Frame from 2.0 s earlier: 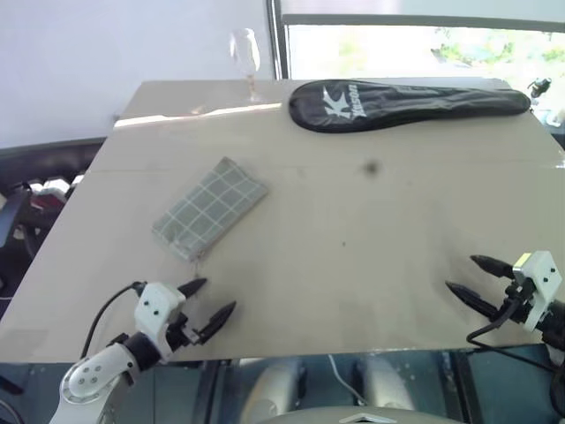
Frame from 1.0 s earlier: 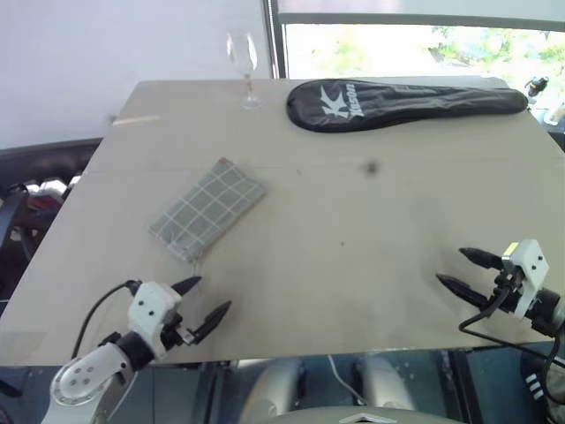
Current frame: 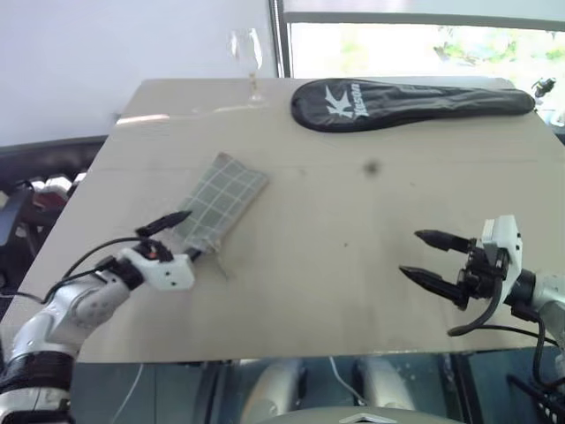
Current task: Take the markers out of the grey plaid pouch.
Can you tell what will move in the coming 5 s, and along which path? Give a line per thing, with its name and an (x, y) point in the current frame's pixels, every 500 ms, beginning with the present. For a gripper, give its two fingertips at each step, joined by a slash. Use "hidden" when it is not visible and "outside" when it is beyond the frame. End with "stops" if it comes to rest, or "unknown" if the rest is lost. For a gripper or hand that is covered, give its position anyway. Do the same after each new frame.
grey plaid pouch: (217, 202) (215, 196) (289, 199) (312, 203) (314, 203) (316, 204) (317, 204) (323, 205) stops
left gripper: (192, 211)/(208, 245) (209, 216)/(207, 227) (276, 219)/(271, 231) (293, 223)/(288, 233) (295, 222)/(290, 233) (296, 222)/(290, 233) (296, 222)/(290, 233) (298, 222)/(293, 232) (300, 221)/(295, 232) (302, 221)/(297, 232) (305, 220)/(299, 231)
right gripper: (414, 232)/(398, 267) (411, 228)/(393, 262) (343, 226)/(324, 258) (323, 232)/(313, 251) (320, 234)/(320, 240) (325, 229)/(320, 242) (322, 231)/(319, 237) (395, 200)/(394, 204) (385, 202)/(383, 207) (367, 206)/(364, 211) (349, 210)/(344, 216)

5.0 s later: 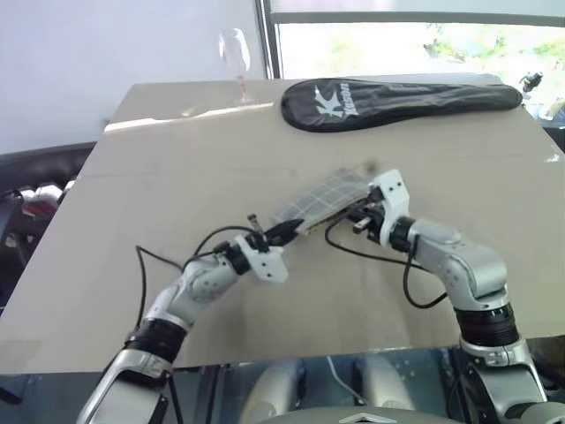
grey plaid pouch: (323, 202) (330, 207) (336, 214) (337, 205) (341, 186) (334, 185) (326, 190) (320, 183) (314, 182) (332, 199) (343, 209)
green highlighter marker: hidden hidden hidden hidden hidden hidden (353, 214) (410, 212) (432, 217) hidden hidden
left gripper: (305, 220)/(299, 231) (311, 213)/(313, 221) (317, 220)/(320, 228) (315, 213)/(319, 222) (317, 200)/(319, 208) (316, 204)/(318, 211) (312, 202)/(314, 208) (298, 199)/(301, 205) (288, 198)/(291, 204) (296, 211)/(300, 217) (305, 217)/(311, 225)
right gripper: (349, 210)/(344, 216) (340, 208)/(336, 220) (334, 216)/(332, 225) (332, 213)/(331, 222) (337, 210)/(336, 217) (339, 209)/(337, 214) (352, 216)/(349, 220) (411, 216)/(407, 223) (435, 215)/(425, 230) (379, 205)/(372, 214) (338, 211)/(333, 218)

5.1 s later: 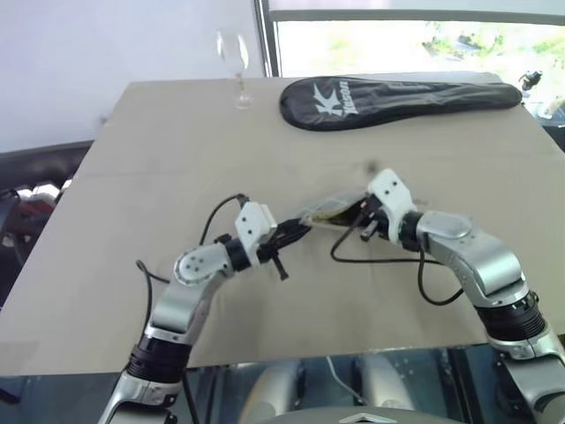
grey plaid pouch: (344, 210) (350, 220) (355, 222) (357, 225) (356, 232) (351, 235) (346, 229) (343, 215) (340, 207) (340, 193) (341, 183)
left gripper: (307, 218)/(313, 226) (310, 227)/(316, 236) (320, 231)/(326, 241) (332, 234)/(338, 242) (332, 241)/(339, 247) (325, 243)/(331, 249) (314, 233)/(320, 238) (305, 217)/(311, 221) (303, 212)/(309, 216) (302, 205)/(307, 210) (301, 199)/(306, 204)
right gripper: (332, 214)/(327, 220) (334, 221)/(328, 230) (343, 223)/(342, 236) (347, 223)/(346, 237) (346, 227)/(345, 241) (338, 230)/(338, 241) (334, 225)/(333, 232) (332, 212)/(328, 217) (334, 209)/(330, 213) (338, 205)/(335, 210) (345, 206)/(341, 212)

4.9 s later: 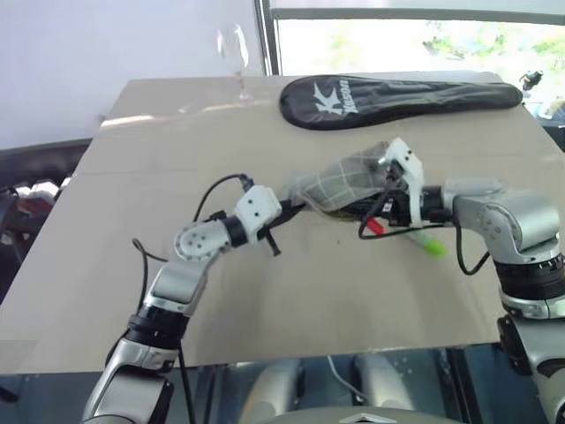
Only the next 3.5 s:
grey plaid pouch: (341, 184) (344, 182) (334, 176) (317, 173) (300, 171) (279, 173) (259, 184) (257, 187)
black marker with red cap: (357, 211) (359, 219) (357, 201) (372, 199) (387, 197) (417, 197) (431, 210) (430, 215)
left gripper: (301, 200)/(306, 205) (302, 195)/(306, 201) (300, 196)/(305, 203) (286, 192)/(291, 198) (272, 187)/(277, 192) (255, 193)/(260, 197) (230, 209)/(238, 217) (198, 208)/(223, 228)
right gripper: (344, 204)/(341, 209) (347, 216)/(344, 221) (350, 201)/(349, 206) (367, 197)/(365, 202) (384, 193)/(381, 199) (413, 191)/(409, 197) (419, 200)/(413, 212) (415, 207)/(403, 237)

